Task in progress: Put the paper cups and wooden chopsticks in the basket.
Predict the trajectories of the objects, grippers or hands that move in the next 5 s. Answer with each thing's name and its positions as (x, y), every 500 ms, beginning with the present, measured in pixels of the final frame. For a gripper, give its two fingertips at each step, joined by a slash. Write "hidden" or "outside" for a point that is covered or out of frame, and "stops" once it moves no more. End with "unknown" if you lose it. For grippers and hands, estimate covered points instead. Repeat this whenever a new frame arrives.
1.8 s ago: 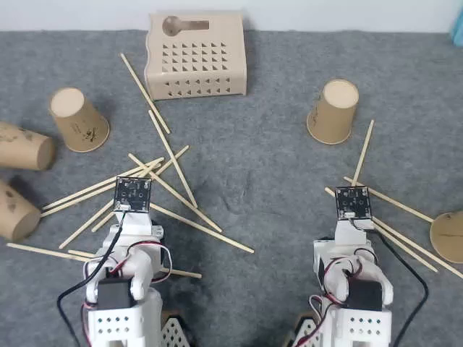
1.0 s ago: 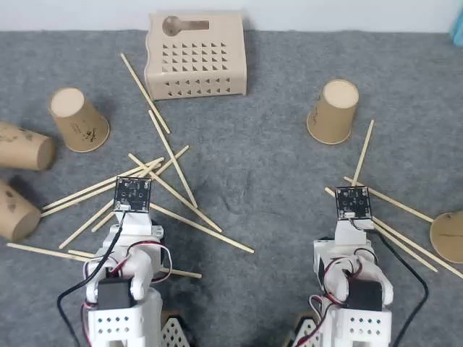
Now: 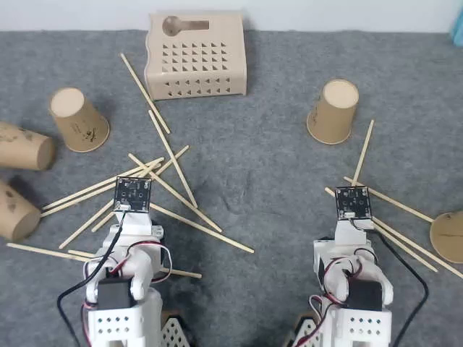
beige plastic basket: (196, 56) (196, 56) (196, 56) (196, 56) (196, 56) (196, 56) (198, 55) (209, 48) (228, 48) (241, 52) (242, 54)
left gripper: (137, 233)/(146, 233) (137, 233)/(146, 233) (133, 198)/(143, 197) (112, 161)/(120, 159) (117, 126)/(128, 123) (129, 92)/(145, 86) (142, 64)/(161, 56) (156, 60)/(173, 49) (181, 62)/(200, 51) (197, 61)/(217, 50) (192, 62)/(215, 50)
right gripper: (327, 239)/(337, 239) (326, 239)/(336, 239) (331, 216)/(341, 216) (329, 217)/(339, 216) stops

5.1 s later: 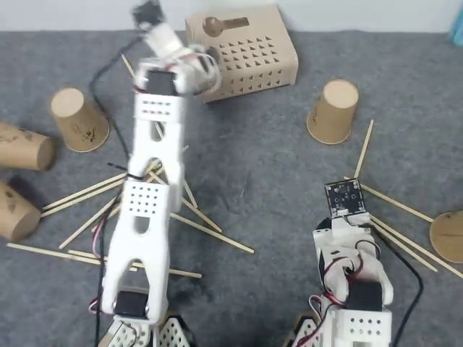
beige plastic basket: (242, 54) (242, 54) (245, 52) (246, 51) (235, 55) (190, 87) (200, 99) (218, 95) (222, 94) stops
left gripper: (190, 62)/(213, 51) (177, 75)/(197, 67) (203, 72)/(224, 64) (210, 64)/(221, 56) (205, 59)/(216, 54) (168, 54)/(178, 48) (190, 85)/(201, 82) (208, 94)/(247, 102) (195, 115)/(232, 132) (194, 119)/(227, 138) (207, 112)/(235, 126)

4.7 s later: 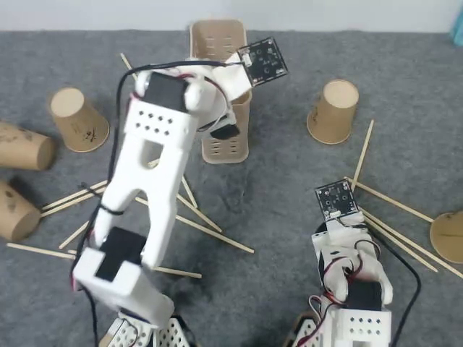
beige plastic basket: (222, 94) (224, 100) (225, 106) (226, 111) (244, 116) (258, 119) (258, 119) (258, 119) (251, 119) (246, 121) (244, 121)
left gripper: (199, 116)/(231, 133) (212, 110)/(238, 122) (225, 104)/(244, 110) (237, 98)/(250, 99) (255, 103)/(268, 106) (239, 87)/(297, 93) (182, 94)/(216, 93) (190, 101)/(213, 103) (190, 104)/(204, 106) (186, 110)/(199, 111) (171, 125)/(189, 125)

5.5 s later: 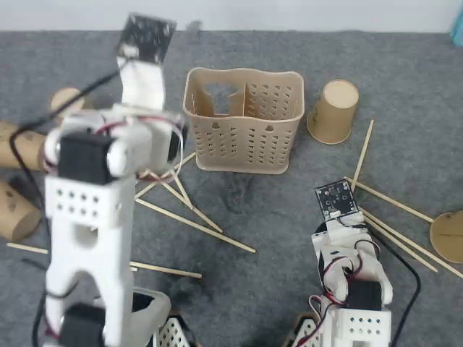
left gripper: (148, 145)/(177, 143) (112, 199)/(129, 196) (127, 228)/(140, 228) stops
right gripper: (325, 223)/(334, 220) (351, 223)/(360, 223) (422, 235)/(433, 239) outside outside outside outside outside outside outside outside

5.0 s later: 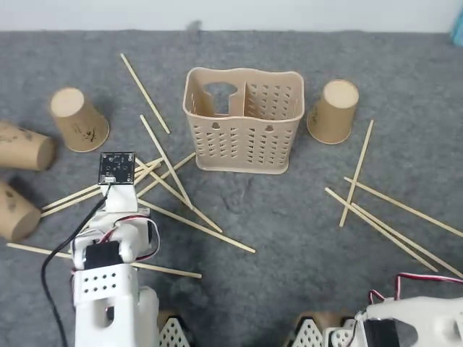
brown paper cup: hidden (462, 236) (453, 220) (446, 217) (439, 218) (419, 215) (365, 207) (337, 195) (313, 183) (309, 172) (309, 172)
wooden chopstick: (357, 173) (357, 173) (356, 174) (356, 174) (356, 174) (355, 174) (347, 171) (332, 164) (320, 158) stops
wooden chopstick: (404, 207) (404, 206) (406, 188) stops
right gripper: outside outside outside outside outside outside (400, 199)/(407, 194) (365, 189)/(374, 184) (333, 176)/(343, 171) (315, 152)/(328, 147) (315, 141)/(336, 140)

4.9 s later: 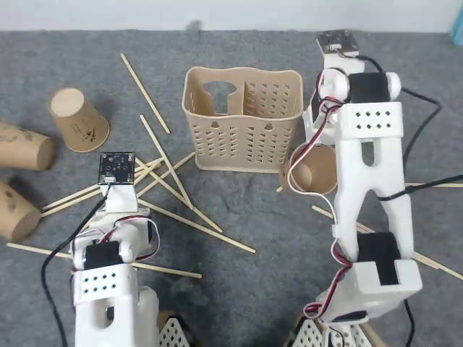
brown paper cup: (309, 172) (310, 171) (310, 171) (310, 170) (306, 165) (300, 148) (293, 123) (286, 98) (279, 91) (271, 98) (271, 98)
right gripper: (313, 137)/(334, 136) (323, 156)/(343, 156) (327, 167)/(346, 167) (322, 166)/(337, 166) (320, 164)/(331, 164) (317, 151)/(326, 151) (311, 129)/(321, 129) (306, 108)/(315, 108) (299, 102)/(310, 101) (298, 85)/(322, 84) (307, 112)/(333, 110)

